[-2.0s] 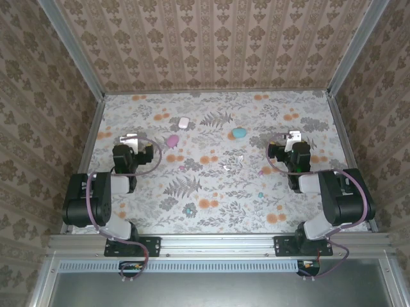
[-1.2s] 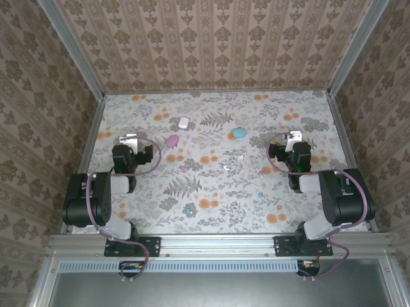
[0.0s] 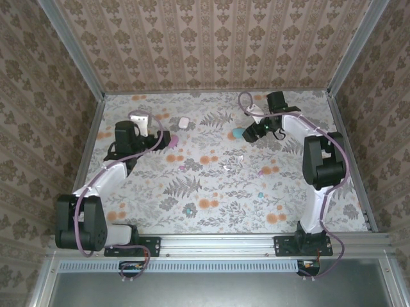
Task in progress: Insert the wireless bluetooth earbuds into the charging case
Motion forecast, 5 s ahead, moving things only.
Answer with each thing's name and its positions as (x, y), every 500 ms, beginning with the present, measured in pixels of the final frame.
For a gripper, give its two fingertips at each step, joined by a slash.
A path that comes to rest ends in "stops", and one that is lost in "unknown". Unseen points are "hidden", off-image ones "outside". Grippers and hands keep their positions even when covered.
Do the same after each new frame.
turquoise charging case: (239, 132) (239, 132) (239, 133) (236, 133) (230, 133) (223, 133) (217, 132) (216, 131) (215, 129) (215, 127) (214, 125)
robot's left gripper: (150, 132)/(168, 133) (150, 133)/(168, 136) (151, 134)/(169, 137) (152, 136)/(170, 139) (156, 135)/(172, 139) (178, 121)/(190, 122) (207, 130)/(214, 128) (216, 131)/(220, 130) (216, 131)/(218, 130) (211, 125)/(212, 124) (212, 126)/(213, 125)
robot's right gripper: (244, 136)/(254, 127) (240, 137)/(244, 124) (236, 141)/(238, 129) (238, 142)/(239, 135) (237, 140)/(239, 134) (220, 141)/(221, 132) (216, 139)/(217, 129) (214, 137)/(216, 127) (215, 138)/(218, 126) (223, 140)/(226, 124) (215, 136)/(219, 119)

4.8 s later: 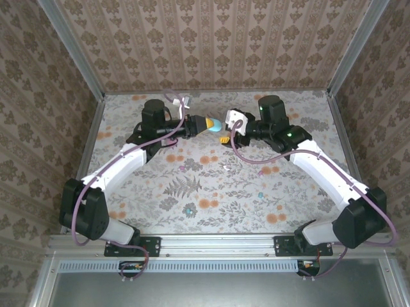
robot's left gripper: (211, 126)/(213, 124) (212, 126)/(214, 125) (210, 127)/(214, 124) (191, 115)/(199, 130) (205, 128)/(207, 145) (210, 128)/(212, 144) (211, 128)/(214, 140) stops
robot's right gripper: (219, 137)/(223, 119) (214, 133)/(216, 122) (214, 133)/(215, 124) (217, 135)/(218, 127) (217, 137)/(218, 130) stops

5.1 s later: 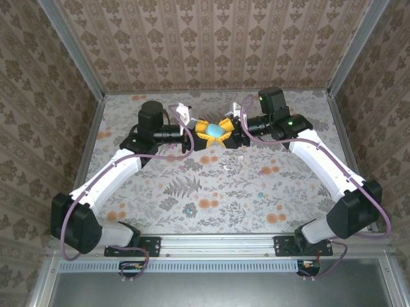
turquoise charging case: (215, 130) (215, 125) (214, 120) (214, 116) (214, 116) (214, 118) (214, 120) (213, 122) stops
robot's left gripper: (213, 130)/(215, 139) (213, 125)/(215, 133) (210, 117)/(213, 124) (212, 116)/(215, 123) (211, 116)/(214, 123) (213, 120)/(216, 127) (212, 123)/(215, 130) (211, 127)/(214, 134) stops
robot's right gripper: (216, 140)/(216, 131) (221, 139)/(225, 125) (225, 124)/(234, 114) (219, 120)/(226, 114) (218, 120)/(225, 113) (219, 110)/(229, 105) (227, 102)/(239, 100) (272, 165)/(279, 169) (258, 190)/(265, 193) (256, 189)/(263, 192) (257, 194)/(263, 195)

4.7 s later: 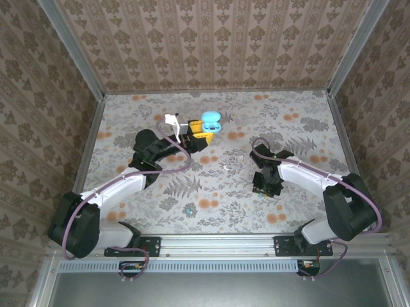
turquoise charging case: (211, 122) (211, 122) (210, 122) (210, 122) (210, 122) (210, 122) (211, 123) (213, 126) (216, 129) (218, 132) (219, 133)
turquoise earbud: (261, 194) (261, 194) (261, 194) (261, 194) (261, 194) (261, 194) hidden hidden hidden (224, 131) (223, 133)
robot's left gripper: (209, 126)/(212, 133) (208, 126)/(212, 134) (208, 126)/(211, 133) (208, 126)/(211, 133) (208, 126)/(211, 133) (208, 127)/(211, 134) (208, 127)/(211, 134) (211, 130)/(214, 137) (213, 135)/(216, 142) (216, 137)/(218, 145) (216, 137)/(218, 145)
robot's right gripper: (258, 192)/(264, 194) (256, 194)/(263, 196) (257, 194)/(263, 195) (258, 193)/(263, 194) (259, 194)/(264, 195) (259, 194)/(264, 195) (255, 185)/(259, 186) (241, 154)/(244, 155) (230, 131)/(233, 132) (226, 132)/(228, 133) (226, 136)/(229, 136)

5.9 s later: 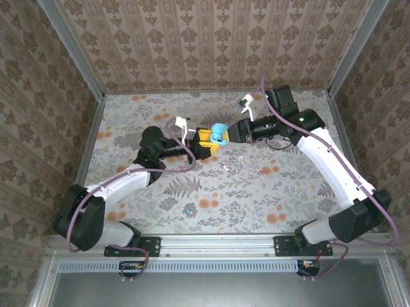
turquoise charging case: (220, 134) (219, 133) (216, 131) (193, 127) (168, 125) (165, 129) stops
turquoise earbud: (222, 138) (222, 137) (220, 136) (197, 131) (174, 128) (170, 132) stops
robot's left gripper: (217, 137)/(219, 145) (217, 137)/(219, 145) (216, 134)/(218, 142) (190, 130)/(194, 136) (164, 129)/(171, 134) (163, 133)/(169, 138) stops
robot's right gripper: (223, 138)/(227, 138) (223, 137)/(228, 137) (232, 128)/(238, 129) (226, 166)/(232, 168) (188, 210)/(195, 208) (185, 215)/(193, 213) (185, 212)/(192, 210) stops

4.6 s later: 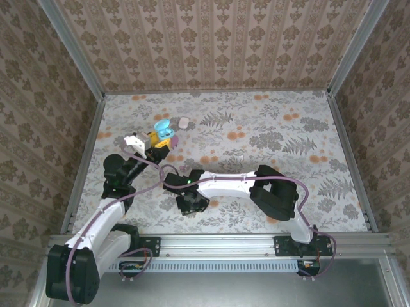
turquoise charging case: (164, 129) (164, 129) (164, 129) (180, 132) (201, 138) (204, 141) stops
turquoise earbud: (170, 132) (170, 132) (170, 132) (185, 135) (204, 142) hidden hidden hidden hidden hidden hidden
robot's left gripper: (162, 134)/(169, 139) (162, 134)/(169, 139) (162, 134)/(169, 139) (178, 136)/(184, 141) (199, 143)/(203, 149) stops
robot's right gripper: (188, 211)/(193, 210) (187, 211)/(193, 209) (190, 208)/(194, 207) (205, 169)/(209, 170) (204, 144)/(208, 144) (199, 145)/(203, 145) (199, 146)/(203, 146) (198, 145)/(203, 145) (199, 143)/(203, 143) stops

